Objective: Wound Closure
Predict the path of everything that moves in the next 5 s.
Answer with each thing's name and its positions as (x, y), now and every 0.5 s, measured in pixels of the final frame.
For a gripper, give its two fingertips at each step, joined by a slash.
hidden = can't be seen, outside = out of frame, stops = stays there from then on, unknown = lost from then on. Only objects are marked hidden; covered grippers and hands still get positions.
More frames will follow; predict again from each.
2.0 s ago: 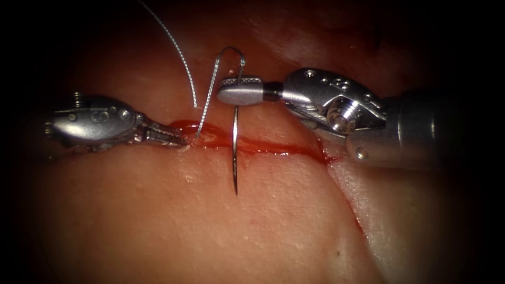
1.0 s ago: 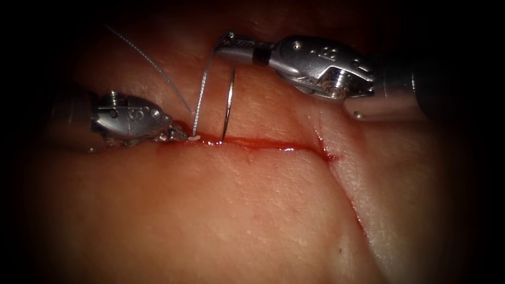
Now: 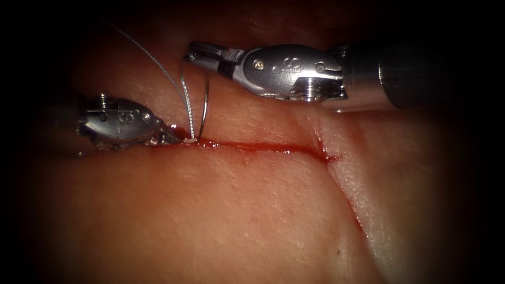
curved suture needle: (205, 96) (196, 110) (194, 112) (193, 114) (193, 114) (193, 114) (192, 114) (192, 113) (190, 110) (185, 130) (180, 150)
blue-grey suture thread: (175, 87) (169, 83) (169, 84) (168, 85) (163, 85) (158, 85) (157, 84) (164, 83) (160, 80) (169, 84) (178, 87)
left gripper: (185, 140)/(182, 143) (185, 141)/(182, 145) (179, 139)/(175, 146) (178, 149)/(175, 157) (188, 176)/(184, 184) (198, 202)/(194, 211) (202, 218)/(199, 227) (199, 217)/(196, 226) (197, 217)/(194, 226) stops
right gripper: (189, 46)/(185, 58) (177, 69)/(172, 83) (177, 73)/(173, 87) (177, 77)/(173, 90) (177, 79)/(173, 92) (177, 81)/(173, 94) (177, 80)/(173, 94) (177, 77)/(172, 89) (176, 72)/(171, 84) (171, 94)/(167, 106) (167, 117)/(163, 128)

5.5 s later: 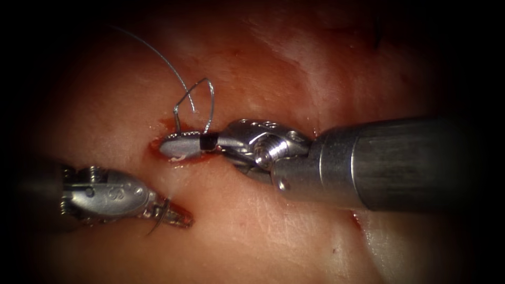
curved suture needle: (174, 170) (178, 168) (182, 164) (187, 155) (188, 150) (188, 162) (184, 200) (163, 181) (132, 116) (107, 68) (101, 74)
blue-grey suture thread: (187, 90) (188, 92) (190, 93) (193, 93) (195, 97) (195, 108) (191, 102) (183, 93) (174, 89) (168, 87) (168, 90)
left gripper: (193, 217)/(189, 226) (186, 210)/(183, 220) (180, 201)/(176, 216) (177, 180)/(170, 218) (188, 170)/(184, 198) (190, 179)/(189, 194) (185, 208)/(182, 223) (163, 182)/(160, 196) (131, 111)/(130, 123) (106, 60)/(106, 71) (96, 66)/(96, 78)
right gripper: (163, 140)/(159, 149) (197, 126)/(192, 146) (228, 115)/(223, 145) (244, 120)/(240, 149) (243, 128)/(238, 158) (238, 131)/(233, 161) (236, 135)/(231, 166) (227, 136)/(222, 170) (214, 134)/(208, 173) (198, 135)/(193, 176) (188, 147)/(183, 187)

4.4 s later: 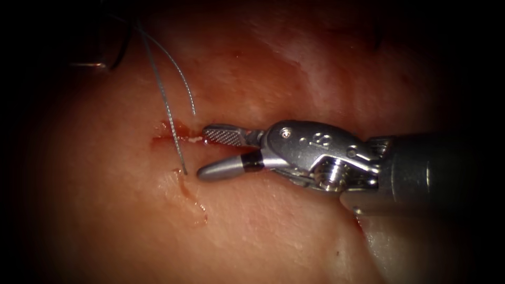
curved suture needle: (107, 63) (104, 75) (91, 69) (91, 72) (90, 80) (85, 96) (58, 91) (57, 91) (78, 96) (113, 110) (95, 104)
blue-grey suture thread: (167, 87) (169, 89) (166, 92) (167, 93) (174, 92) (190, 84) (173, 71) (171, 70) (182, 76) (203, 101) (194, 126)
left gripper: (106, 55)/(106, 65) (100, 67)/(99, 80) (81, 62)/(81, 73) (81, 65)/(80, 76) (80, 74)/(79, 85) (77, 91)/(76, 102) (51, 89)/(51, 100) (49, 89)/(49, 100) (70, 93)/(70, 105) (108, 102)/(107, 116) (88, 99)/(88, 111)
right gripper: (203, 132)/(196, 174) (189, 145)/(184, 185) (187, 155)/(181, 196) (187, 173)/(184, 194) (176, 182)/(173, 205) (148, 179)/(141, 237) (199, 163)/(191, 224) (204, 153)/(196, 196) (187, 173)/(185, 182) (197, 202)/(195, 211) (163, 240)/(162, 248)

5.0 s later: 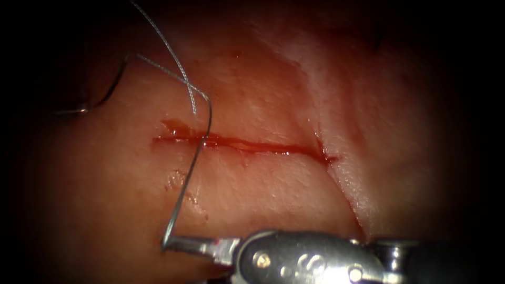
curved suture needle: (95, 104) (79, 93) (89, 97) (104, 105) (111, 110) (121, 115) (123, 118) (124, 120) (126, 122) stops
blue-grey suture thread: (194, 126) (219, 95) (233, 83) (239, 84) (245, 95) (256, 146) (260, 131) (263, 117) (267, 103) (284, 111) (299, 132)
left gripper: (88, 99)/(88, 111) (70, 88)/(70, 99) (80, 89)/(80, 102) (95, 97)/(94, 111) (102, 101)/(101, 117) (112, 106)/(111, 123) (114, 108)/(113, 125) (116, 109)/(115, 127) (118, 111)/(117, 129) stops
right gripper: (163, 240)/(162, 248) (215, 192)/(208, 234) (209, 160)/(200, 209) (199, 167)/(192, 195) (206, 201)/(205, 209) (200, 273)/(198, 280) (192, 240)/(190, 247) (184, 206)/(182, 214) (176, 173)/(174, 181) (240, 199)/(239, 207) (312, 236)/(308, 254)

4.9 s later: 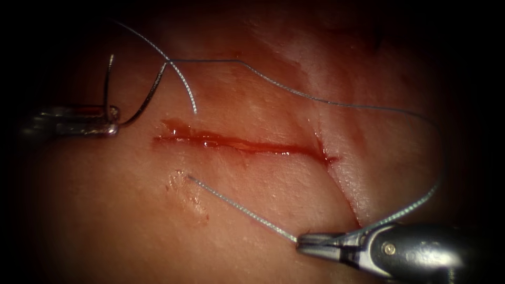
curved suture needle: (128, 122) (131, 121) (134, 121) (134, 123) (134, 125) (137, 127) (140, 128) stops
blue-grey suture thread: (300, 130) (296, 138) (296, 138) (296, 138) (297, 139) (301, 143) (304, 146) stops
left gripper: (119, 112)/(118, 129) (123, 110)/(122, 128) (125, 110)/(125, 128) (125, 113)/(124, 130) (125, 115)/(124, 132) (128, 117)/(127, 134) (131, 119)/(130, 136) (133, 121)/(131, 138) stops
right gripper: (298, 238)/(297, 248) (365, 226)/(354, 281) (288, 265)/(284, 275) (236, 207)/(229, 242) (199, 169)/(190, 220) (222, 213)/(218, 241) (244, 246)/(243, 260) (262, 232)/(260, 270) (279, 217)/(277, 280) (195, 168)/(185, 224) (210, 198)/(207, 214)

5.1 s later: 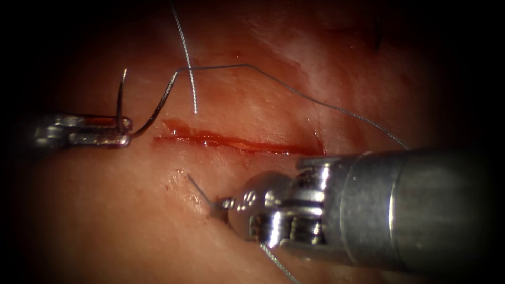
curved suture needle: (140, 131) (144, 133) (143, 133) (143, 133) (142, 134) (142, 135) (142, 136) (144, 137) stops
blue-grey suture thread: (306, 146) (312, 154) (314, 154) (316, 154) (316, 154) (316, 154) (316, 155) stops
left gripper: (131, 123)/(129, 140) (135, 125)/(134, 143) (135, 125)/(133, 143) (134, 125)/(133, 143) (133, 125)/(132, 143) (133, 126)/(131, 143) (134, 127)/(132, 145) (135, 129)/(134, 146) (137, 131)/(135, 148) stops
right gripper: (213, 204)/(211, 212) (241, 269)/(240, 278) (275, 238)/(267, 278) (309, 207)/(294, 278) (276, 213)/(267, 257) (243, 218)/(240, 236) (241, 214)/(237, 235) (258, 205)/(251, 247) (275, 195)/(265, 259) (252, 196)/(246, 241) (220, 200)/(217, 215)

